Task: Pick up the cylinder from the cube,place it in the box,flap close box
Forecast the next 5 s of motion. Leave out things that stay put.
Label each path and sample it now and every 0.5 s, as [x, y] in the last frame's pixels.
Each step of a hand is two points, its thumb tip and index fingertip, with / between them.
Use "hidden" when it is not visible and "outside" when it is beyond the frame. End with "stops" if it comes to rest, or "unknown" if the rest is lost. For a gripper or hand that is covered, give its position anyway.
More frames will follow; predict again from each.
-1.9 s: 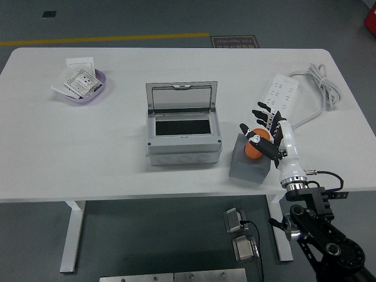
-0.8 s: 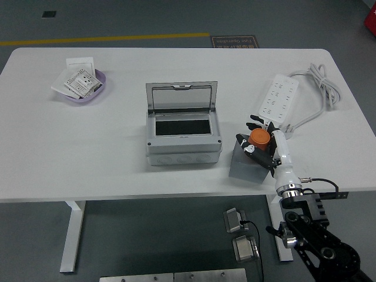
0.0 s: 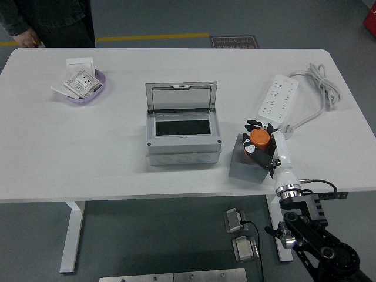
orange cylinder: [257, 143] [257, 144] [259, 144] [260, 137] [245, 114] [213, 104] [189, 114] [182, 115] [182, 117] [176, 123] [170, 127]
white and black robot hand: [244, 135]/[247, 121] [245, 139]/[244, 125] [246, 137]/[244, 125] [246, 130]/[244, 119] [227, 114]/[223, 103] [198, 109]/[193, 98] [175, 122]/[170, 106] [169, 123]/[164, 107] [168, 125]/[164, 107] [159, 132]/[161, 106] [156, 133]/[160, 103]
human hand on the left: [39, 43]/[35, 48] [74, 45]/[69, 48] [116, 38]/[114, 43] [125, 43]/[120, 46] [130, 44]/[127, 48] [141, 45]/[140, 53] [155, 52]/[154, 61] [136, 65]/[135, 69] [134, 66]/[133, 70] stops
human hand on the right: outside outside outside outside outside [201, 21]/[194, 22] [178, 84]/[183, 95] [180, 83]/[185, 99] [181, 79]/[186, 99] stops

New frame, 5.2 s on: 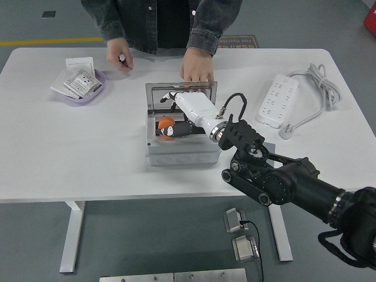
orange cylinder: [167, 128] [170, 128] [186, 128] [175, 133] stops
transparent box lid: [182, 97] [182, 97] [182, 97] [182, 97] [182, 97] [182, 97] [182, 99] [182, 105] [182, 111] [183, 123] [184, 124]
white and black robot hand: [156, 132]/[160, 102] [173, 114]/[181, 83] [181, 93]/[191, 61] [176, 79]/[190, 61] [170, 84]/[186, 72] [168, 88]/[184, 77] [170, 98]/[185, 86] [165, 113]/[179, 96] [167, 121]/[180, 103] [176, 122]/[190, 106] [216, 101]/[229, 88]
human hand on the left: [131, 66]/[130, 70] [133, 95]/[137, 120] [114, 78]/[118, 84] [146, 63]/[144, 67] [146, 68]/[142, 69] [146, 68]/[142, 69] [145, 68]/[141, 69] [145, 68]/[141, 69] [144, 67]/[140, 67] [133, 59]/[129, 57] [107, 40]/[102, 37]
human hand on the right: [182, 78]/[186, 101] [182, 78]/[185, 105] [182, 78]/[185, 105] [182, 78]/[185, 105] [182, 78]/[185, 105] [182, 78]/[185, 105] [181, 78]/[185, 104] [181, 78]/[184, 103] [181, 78]/[184, 103] [182, 78]/[185, 101] [151, 70]/[159, 86]

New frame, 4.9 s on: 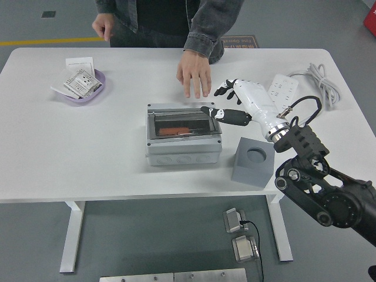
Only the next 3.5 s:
white and black robot hand: [201, 109]/[214, 95] [276, 69]/[288, 62] outside outside outside outside outside outside
human hand on the right: [178, 79]/[187, 97] [41, 33]/[46, 41] outside outside outside outside outside outside

